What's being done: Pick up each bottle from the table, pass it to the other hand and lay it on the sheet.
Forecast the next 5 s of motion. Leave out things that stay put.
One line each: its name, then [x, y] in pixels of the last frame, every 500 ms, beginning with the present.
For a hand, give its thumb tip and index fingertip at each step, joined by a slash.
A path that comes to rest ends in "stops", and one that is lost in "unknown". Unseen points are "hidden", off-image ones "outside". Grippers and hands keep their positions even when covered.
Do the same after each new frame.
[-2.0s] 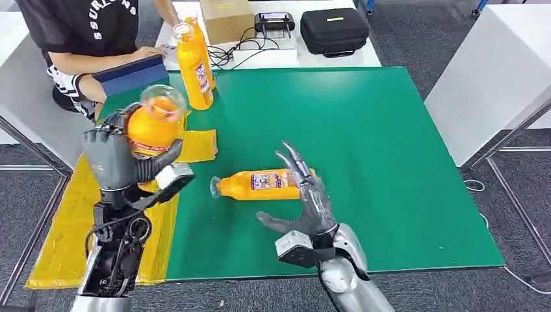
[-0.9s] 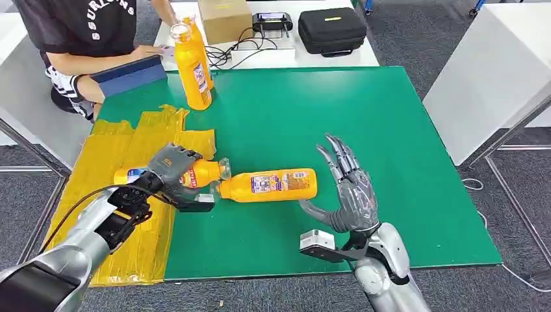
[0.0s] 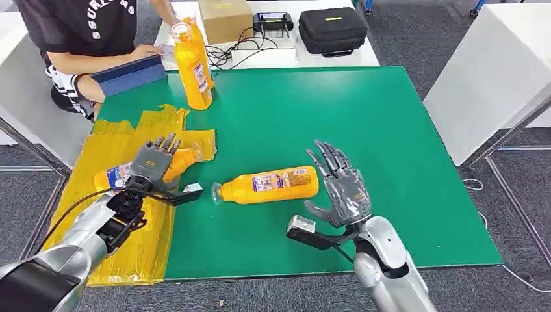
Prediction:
orange juice bottle: [145, 172] [145, 172] [145, 172] [145, 171] [145, 170] [145, 170] [145, 170] [144, 160] [142, 143] [141, 73] [166, 55]
orange juice bottle: [268, 185] [268, 185] [268, 185] [265, 184] [263, 184] [264, 187] [265, 185] [288, 158] [326, 114] [341, 102] [320, 108]
left robot hand: [179, 180]/[180, 140] [195, 176]/[184, 137] [186, 162]/[191, 109] [175, 171]/[170, 105] [167, 177]/[153, 102] [170, 175]/[154, 99] [173, 181]/[155, 92] [187, 187]/[166, 99] [208, 194]/[182, 117] [218, 196]/[191, 125] [223, 187]/[202, 127]
right robot hand: [306, 203]/[307, 150] [334, 208]/[325, 159] [345, 214]/[331, 171] [319, 202]/[304, 158] [297, 193]/[280, 150] [289, 195]/[273, 161] [292, 196]/[283, 167] [304, 183]/[311, 153] [323, 160]/[350, 127] [332, 152]/[366, 120] [316, 156]/[349, 122]
human hand: [152, 47]/[164, 53] [152, 47]/[164, 53] [152, 47]/[163, 53] [152, 46]/[164, 52] [153, 45]/[164, 51] [147, 56]/[155, 64] [114, 115]/[110, 128] [112, 133]/[102, 153] [131, 126]/[121, 151] [147, 80]/[151, 97] [163, 51]/[169, 65]

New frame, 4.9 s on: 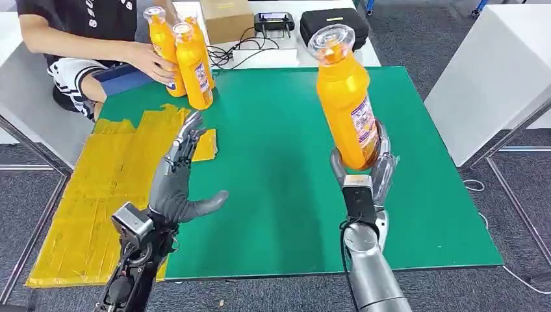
orange juice bottle: [346, 101] [217, 134] [153, 194] [174, 158] [216, 129] [247, 110] [232, 123] [217, 136] [210, 131] [206, 140] [198, 147]
left robot hand: [226, 194]/[205, 129] [208, 158]/[189, 119] [198, 147]/[193, 113] [193, 151]/[189, 115] [199, 157]/[193, 122] [207, 161]/[198, 126] [220, 157]/[209, 117] [234, 154]/[219, 107] [229, 138]/[208, 101] [218, 141]/[195, 112] [208, 145]/[186, 118]
right robot hand: [334, 150]/[371, 120] [243, 178]/[262, 132] [203, 221]/[202, 169] [220, 189]/[230, 137] [252, 168]/[270, 118] [275, 153]/[298, 105] [261, 161]/[277, 111] [248, 168]/[256, 118] [242, 173]/[250, 126] [238, 178]/[244, 132] [233, 185]/[236, 138]
human hand: [167, 54]/[176, 68] [146, 40]/[141, 53] [146, 41]/[157, 50] stops

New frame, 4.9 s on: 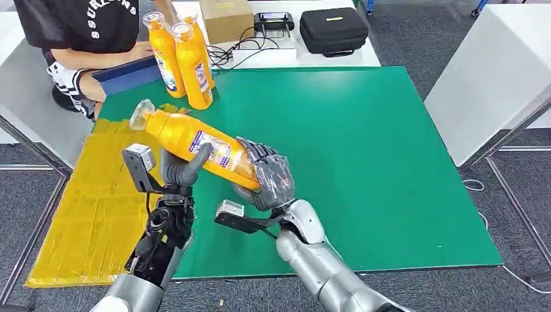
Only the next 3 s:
orange juice bottle: [199, 147] [195, 146] [148, 118] [158, 120] [167, 122] [150, 138] [142, 153]
left robot hand: [209, 146]/[187, 118] [204, 142]/[182, 116] [168, 116]/[139, 97] [175, 129]/[170, 102] [182, 141]/[201, 107] [164, 152]/[178, 118] [158, 172]/[171, 142]
right robot hand: [233, 184]/[237, 138] [230, 186]/[233, 139] [236, 190]/[251, 136] [271, 174]/[313, 124] [306, 157]/[376, 111] [305, 156]/[371, 109] [302, 153]/[365, 104]

